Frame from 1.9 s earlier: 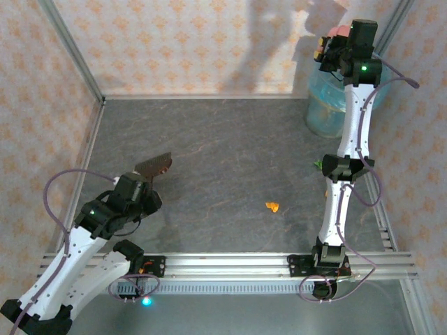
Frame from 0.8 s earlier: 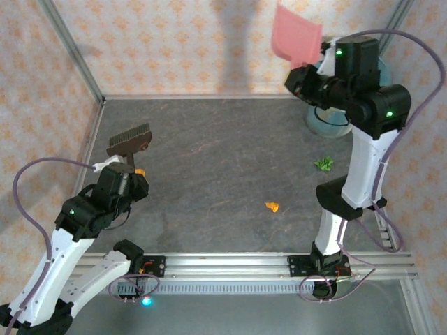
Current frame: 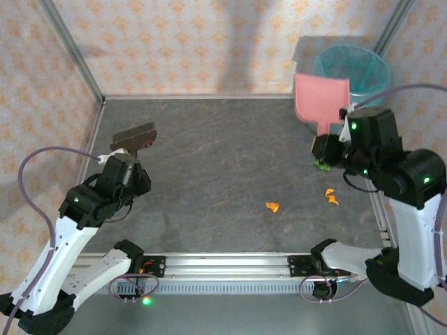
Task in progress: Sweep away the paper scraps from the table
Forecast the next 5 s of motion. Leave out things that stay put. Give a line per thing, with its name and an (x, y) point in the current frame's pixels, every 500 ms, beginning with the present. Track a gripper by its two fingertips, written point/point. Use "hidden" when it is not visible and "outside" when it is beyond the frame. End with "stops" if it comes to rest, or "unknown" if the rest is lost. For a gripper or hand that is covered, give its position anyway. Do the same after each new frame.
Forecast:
brown hand brush: (134, 147) (131, 142) (130, 154) (134, 160) (138, 163) (141, 161) (145, 158) (149, 173) (160, 185) (177, 177) (190, 154)
pink dustpan: (322, 103) (247, 156) (205, 177) (192, 187) (181, 195) (180, 195) (179, 196) (174, 197) (178, 195) (204, 184) (246, 165)
orange paper scrap: hidden hidden (140, 174) hidden hidden hidden hidden hidden hidden (197, 180) (238, 164)
robot's left gripper: (137, 180)/(144, 177) (131, 174)/(139, 170) (130, 176)/(137, 172) (135, 178)/(141, 174) (148, 183)/(153, 178) (165, 193)/(170, 188) (159, 185)/(164, 180) (149, 198)/(155, 194) (164, 208)/(170, 203) (172, 197)/(178, 193) (190, 172)/(196, 168)
robot's right gripper: (315, 142)/(321, 144) (260, 183)/(265, 182) (227, 199)/(231, 196) (217, 208)/(220, 204) (201, 211)/(204, 208) (196, 212)/(199, 209) (198, 214)/(202, 212) (195, 218)/(198, 215) (193, 215)/(196, 212) (215, 209)/(219, 207) (242, 200)/(246, 199)

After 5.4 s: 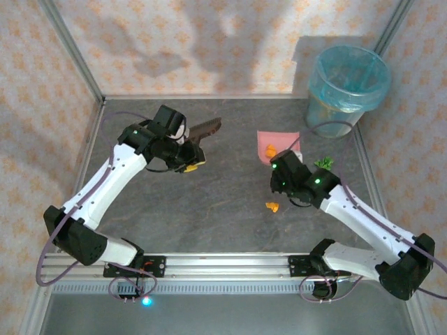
brown hand brush: (200, 136) (199, 144) (202, 144) (204, 143) (208, 143) (246, 137) (318, 159) (339, 183) (328, 181) (308, 172) (286, 170)
pink dustpan: (279, 149) (319, 83) (339, 37) (343, 40) (343, 41) (347, 39) (374, 46) (370, 61) (358, 96) (346, 128) (337, 146)
orange paper scrap: (270, 151) (313, 92) hidden hidden hidden hidden hidden hidden hidden hidden hidden
twisted orange paper scrap: hidden (331, 197) (331, 197) (331, 197) (331, 197) (331, 197) (331, 197) (331, 197) (323, 191) (305, 182) (287, 175)
green paper scrap: (323, 164) (323, 164) (323, 164) (323, 164) (323, 164) (323, 164) (323, 164) (323, 164) (319, 158) (306, 151) (292, 145)
robot's left gripper: (197, 165)/(203, 162) (194, 179)/(200, 177) (196, 179)/(203, 178) (197, 178)/(204, 177) (199, 179)/(206, 179) (222, 172)/(228, 174) (289, 180)/(294, 185) (307, 196)/(311, 202) (295, 198)/(298, 203) (273, 186)/(276, 191) (252, 179)/(256, 184)
robot's right gripper: (277, 180)/(282, 181) (302, 115)/(307, 118) (322, 57)/(323, 63) (326, 53)/(325, 59) (326, 50)/(324, 56) (330, 57)/(331, 63) (351, 82)/(354, 87) (351, 95)/(356, 100) (344, 126)/(348, 130) (335, 162)/(340, 166) (321, 185)/(325, 189)

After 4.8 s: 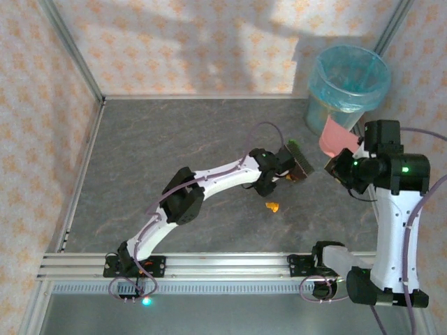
brown hand brush: (291, 165) (280, 176) (270, 186) (259, 197) (244, 174) (233, 161) (244, 165) (247, 163) (250, 160) (250, 167) (254, 171)
pink dustpan: (339, 142) (333, 152) (328, 163) (322, 173) (302, 181) (279, 198) (273, 206) (273, 203) (273, 201) (274, 199) (278, 199)
orange paper scrap: (272, 207) hidden hidden hidden hidden hidden hidden hidden (263, 179) (264, 181) (266, 182)
robot's left gripper: (258, 183)/(262, 188) (248, 171)/(253, 176) (230, 216)/(235, 222) (226, 219)/(230, 225) (215, 204)/(220, 208) (213, 193)/(219, 196) (224, 197)/(230, 199) (231, 201)/(238, 204) (225, 192)/(232, 194) (226, 192)/(233, 195) (231, 212)/(237, 216)
robot's right gripper: (330, 170)/(334, 174) (316, 194)/(320, 198) (320, 191)/(324, 194) (316, 198)/(320, 201) (302, 206)/(306, 208) (287, 221)/(292, 222) (282, 228)/(287, 228) (278, 227)/(283, 227) (278, 225)/(283, 225) stops

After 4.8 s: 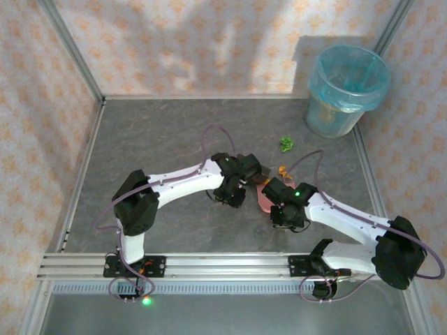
brown hand brush: (250, 174) (260, 166) (270, 158) (274, 167) (274, 176) (258, 156) (254, 155) (257, 165) (261, 176) (237, 158) (214, 140)
pink dustpan: (276, 198) (282, 199) (288, 201) (289, 200) (288, 199) (287, 198) (284, 197) (280, 196) (277, 195) (276, 189) (276, 184)
twisted orange paper scrap: (284, 172) (284, 173) (284, 173) hidden hidden (273, 179) hidden hidden hidden hidden (270, 173)
robot's left gripper: (228, 201)/(234, 203) (230, 196)/(237, 199) (250, 184)/(256, 187) (252, 193)/(258, 197) (247, 202)/(253, 206) (239, 188)/(245, 191) (229, 184)/(235, 187) (228, 193)/(234, 196) (233, 204)/(239, 208) (227, 194)/(233, 198) (201, 177)/(208, 179)
robot's right gripper: (279, 224)/(284, 224) (281, 222)/(286, 223) (288, 226)/(293, 227) (287, 226)/(292, 227) (286, 226)/(291, 227) (285, 225)/(290, 226) (281, 223)/(286, 224) (278, 221)/(283, 222) (279, 221)/(284, 221) (277, 218)/(282, 219) (276, 211)/(281, 212)

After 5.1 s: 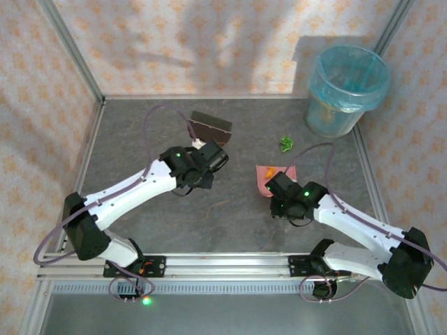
brown hand brush: (209, 136) (203, 139) (197, 143) (193, 145) (195, 146) (198, 148) (199, 148) (199, 147) (200, 146) (201, 143) (203, 139)
pink dustpan: (276, 183) (292, 134) (307, 86) (322, 46) (331, 42) (341, 37) (346, 34) (349, 32) (355, 35) (361, 51) (351, 111)
twisted orange paper scrap: (270, 173) (285, 132) (300, 92) (312, 59) hidden hidden hidden hidden hidden hidden hidden
robot's left gripper: (195, 175)/(202, 176) (185, 176)/(192, 176) (184, 183)/(191, 183) (185, 186)/(192, 186) (189, 187)/(196, 188) (190, 187)/(197, 188) (190, 186)/(197, 187) (190, 186)/(197, 187) (190, 186)/(197, 187) (193, 183)/(200, 183) (193, 182)/(200, 182)
robot's right gripper: (277, 210)/(282, 211) (278, 174)/(283, 175) (281, 116)/(286, 118) (306, 78)/(310, 82) (312, 70)/(314, 75) (322, 54)/(322, 60) (326, 44)/(325, 50) (329, 44)/(328, 50) (333, 62)/(335, 67) (344, 82)/(347, 86) (333, 153)/(337, 157)

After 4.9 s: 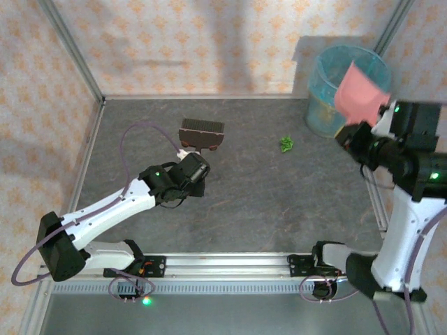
brown hand brush: (200, 142) (214, 126) (254, 117) (272, 133) (277, 145) (274, 155) (270, 158) (264, 152) (259, 146) (236, 140) (203, 134)
pink dustpan: (360, 98) (314, 164) (298, 177) (291, 175) (289, 173) (289, 171) (289, 169) (288, 167) (288, 165) (292, 152) (299, 132)
green paper scrap: (286, 144) (286, 144) (286, 144) (286, 146) hidden hidden hidden hidden (277, 164) (283, 154) (292, 138)
robot's left gripper: (192, 182)/(199, 183) (210, 167)/(217, 167) (247, 153)/(254, 153) (265, 161)/(271, 161) (267, 168)/(273, 168) (261, 178)/(267, 179) (256, 190)/(262, 192) (251, 188)/(257, 189) (243, 183)/(250, 184) (228, 168)/(235, 169) (185, 160)/(192, 158)
robot's right gripper: (340, 135)/(344, 139) (308, 191)/(312, 194) (295, 203)/(300, 204) (287, 203)/(292, 204) (285, 199)/(290, 200) (287, 198)/(291, 199) (287, 195)/(292, 196) (286, 194)/(291, 194) (285, 191)/(289, 192) (284, 188)/(289, 189) (287, 180)/(291, 181)

